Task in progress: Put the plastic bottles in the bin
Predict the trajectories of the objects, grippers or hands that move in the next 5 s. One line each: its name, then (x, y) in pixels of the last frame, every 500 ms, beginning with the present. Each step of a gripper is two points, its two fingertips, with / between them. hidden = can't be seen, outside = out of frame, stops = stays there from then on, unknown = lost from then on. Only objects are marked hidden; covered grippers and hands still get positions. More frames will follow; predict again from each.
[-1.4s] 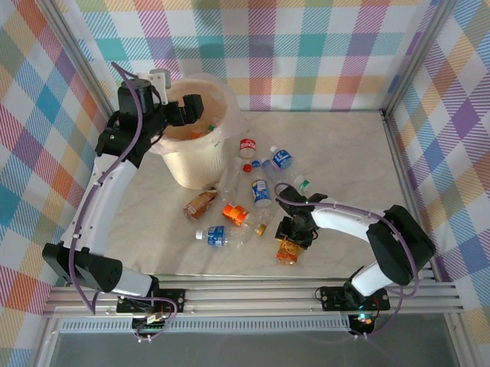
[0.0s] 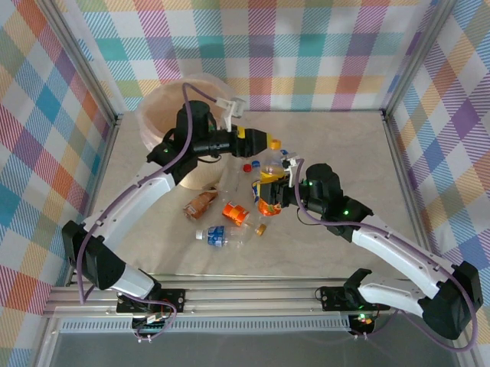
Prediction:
orange juice bottle with yellow cap: (270, 179) (267, 178) (264, 178) (254, 168) (219, 122) (190, 97) (181, 83) (180, 103) (180, 120) (183, 125) (185, 130)
robot's left gripper: (258, 135)/(271, 139) (273, 140)/(281, 143) (275, 141)/(279, 142) (263, 138)/(269, 141) (213, 84)/(221, 86) (170, 50)/(179, 51) (170, 44)/(179, 44) (176, 69)/(184, 70) (183, 89)/(190, 91) (187, 101)/(194, 103) (190, 106)/(202, 110)
robot's right gripper: (258, 185)/(268, 181) (255, 184)/(264, 180) (253, 183)/(264, 178) (253, 187)/(274, 178) (270, 183)/(294, 179) (278, 178)/(306, 179) (296, 173)/(324, 180) (314, 169)/(339, 182) (316, 170)/(341, 180) (316, 171)/(342, 177) (310, 181)/(334, 185)

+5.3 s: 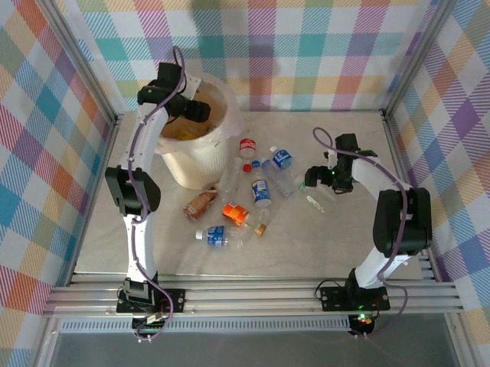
clear bottle with green neck band: (315, 195) (315, 195) (315, 195) (314, 195) (313, 193) (307, 183) (302, 174) (295, 167) (285, 166) (274, 159) (259, 145)
robot's left gripper: (189, 108)/(206, 113) (175, 104)/(200, 110) (167, 110)/(196, 113) (168, 117)/(196, 115) (170, 128)/(198, 122) (162, 129)/(190, 121) (185, 128)/(210, 122) (252, 142)/(274, 144) (276, 143)/(290, 145) (281, 146)/(288, 147) (280, 145)/(287, 146)
robot's right gripper: (309, 183)/(333, 187) (307, 187)/(331, 191) (308, 196)/(331, 201) (307, 203)/(327, 210) (304, 203)/(324, 207) (308, 203)/(322, 205) (301, 184)/(314, 185) (284, 178)/(294, 175) (273, 179)/(283, 175) (269, 179)/(279, 175) (265, 182)/(285, 174)

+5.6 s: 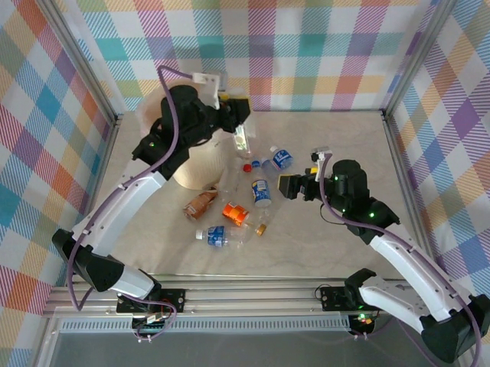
clear bottle with green neck band: (241, 128) (202, 96) (178, 90) (185, 109) (188, 121) (189, 133) stops
robot's left gripper: (238, 98)/(248, 100) (190, 60)/(201, 61) (171, 70)/(181, 70) (181, 91)/(190, 91) (187, 102)/(195, 101) (184, 107)/(200, 106) (174, 112)/(194, 109) (159, 123)/(185, 116) (150, 150)/(173, 137) (143, 150)/(166, 136) (143, 150)/(166, 136)
robot's right gripper: (281, 177)/(305, 171) (287, 179)/(313, 178) (287, 180)/(314, 182) (282, 182)/(308, 184) (275, 189)/(298, 192) (264, 196)/(284, 198) (256, 197)/(276, 198) (256, 197)/(276, 198) (255, 200)/(274, 199) (255, 204)/(274, 203) (258, 204)/(271, 203)

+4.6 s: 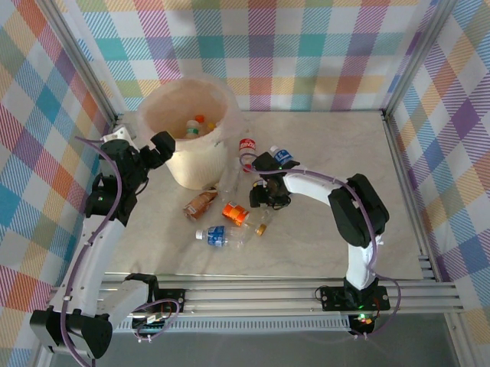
Pepsi bottle with blue cap: (261, 190) (262, 185) (263, 171) (266, 166) (260, 166) (260, 165) (259, 164) (241, 144) (204, 95) (182, 84) (187, 101)
robot's left gripper: (143, 150)/(166, 136) (143, 150)/(166, 136) (156, 144)/(177, 132) (223, 142)/(243, 139) (252, 144)/(270, 143) (256, 144)/(267, 143) (256, 144)/(266, 143) (244, 126)/(256, 127) (189, 66)/(205, 67) (165, 56)/(181, 56) (180, 83)/(194, 84)
robot's right gripper: (256, 204)/(274, 204) (258, 203)/(271, 202) (259, 187)/(272, 187) (261, 186)/(272, 183) (256, 186)/(266, 182) (255, 185)/(266, 181) (250, 187)/(272, 178) (256, 187)/(278, 177) stops

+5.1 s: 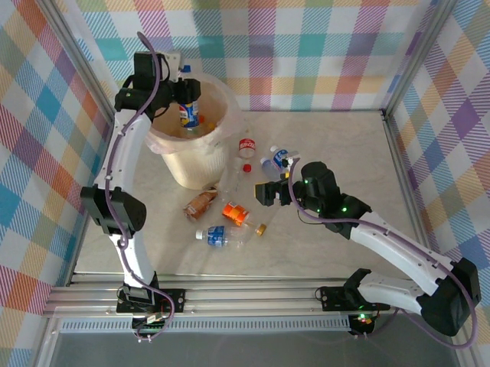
Pepsi bottle with blue cap: (188, 105) (192, 118) (194, 128) stops
blue-label water bottle with white cap: (287, 164) (287, 164) (287, 164) (287, 164) (287, 164) (287, 164) (287, 164) (288, 164) (291, 163) (297, 160) (302, 154)
robot's left gripper: (182, 86)/(196, 87) (187, 99)/(207, 100) (183, 100)/(208, 100) (161, 101)/(189, 99) (155, 139)/(179, 131) (153, 139)/(176, 129) (153, 138)/(176, 128) (153, 138)/(177, 128) (153, 138)/(177, 128) (154, 138)/(178, 128) (167, 135)/(190, 127)
robot's right gripper: (256, 186)/(280, 177) (258, 186)/(282, 178) (259, 181)/(285, 176) (274, 168)/(301, 169) (289, 164)/(314, 164) (284, 160)/(306, 158) (283, 163)/(304, 160) (286, 163)/(303, 160) (286, 166)/(305, 163) (289, 168)/(303, 166) (295, 161)/(308, 160)

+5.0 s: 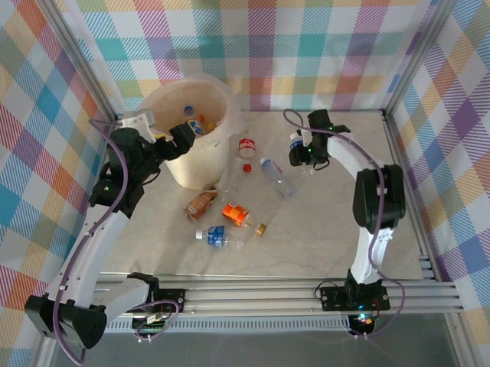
blue-label water bottle with white cap: (302, 154) (291, 153) (281, 152) (268, 145) (252, 128) (236, 112) (207, 99) (177, 103) (178, 115) (180, 119) (182, 120)
robot's left gripper: (166, 136)/(190, 127) (209, 124)/(233, 122) (257, 117)/(274, 118) (268, 122)/(277, 123) (269, 122)/(275, 123) (245, 98)/(252, 99) (192, 69)/(199, 68) (158, 72)/(167, 72) (173, 94)/(181, 95) (171, 96)/(197, 96) (181, 94)/(204, 93)
robot's right gripper: (295, 162)/(308, 160) (288, 152)/(300, 150) (268, 157)/(278, 151) (264, 160)/(272, 154) (261, 160)/(272, 153) (260, 158)/(278, 148) (262, 140)/(285, 136) (260, 129)/(281, 133) (254, 131)/(272, 135) (245, 137)/(264, 139) (241, 138)/(260, 139)

